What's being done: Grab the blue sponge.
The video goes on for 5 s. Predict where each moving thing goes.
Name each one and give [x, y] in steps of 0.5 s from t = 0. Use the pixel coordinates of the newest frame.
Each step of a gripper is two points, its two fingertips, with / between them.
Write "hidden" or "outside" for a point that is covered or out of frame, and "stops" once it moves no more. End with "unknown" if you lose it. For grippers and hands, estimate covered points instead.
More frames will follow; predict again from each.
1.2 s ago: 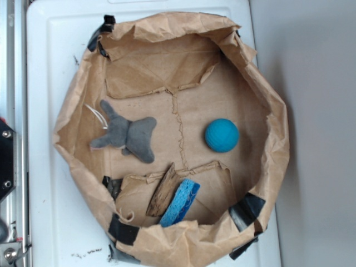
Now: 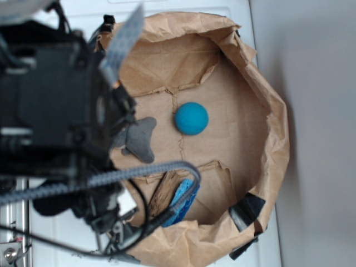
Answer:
blue sponge: [180, 204] [180, 204] [180, 204] [180, 204] [180, 204] hidden hidden hidden hidden [173, 207] [173, 207]
black robot gripper: [83, 170]/[115, 197] [108, 171]/[141, 197] [134, 172]/[168, 198] [158, 176]/[194, 200] [170, 183]/[206, 206] [172, 190]/[206, 213] [166, 195]/[198, 215] [164, 194]/[191, 211] [161, 171]/[192, 192] [152, 135]/[189, 163] [156, 160]/[193, 187]

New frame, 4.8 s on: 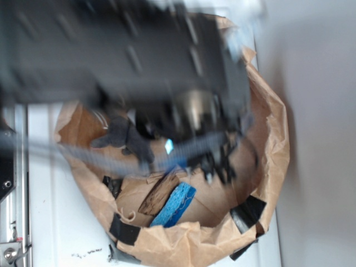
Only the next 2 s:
blue sponge: [173, 207] [173, 207] hidden hidden [163, 201]
brown wood piece: [159, 193] [159, 193] hidden hidden [149, 192]
black robot gripper: [156, 139]/[193, 167] [156, 183]/[194, 208] [159, 192]/[195, 214] [159, 195]/[188, 213] [163, 177]/[195, 198]

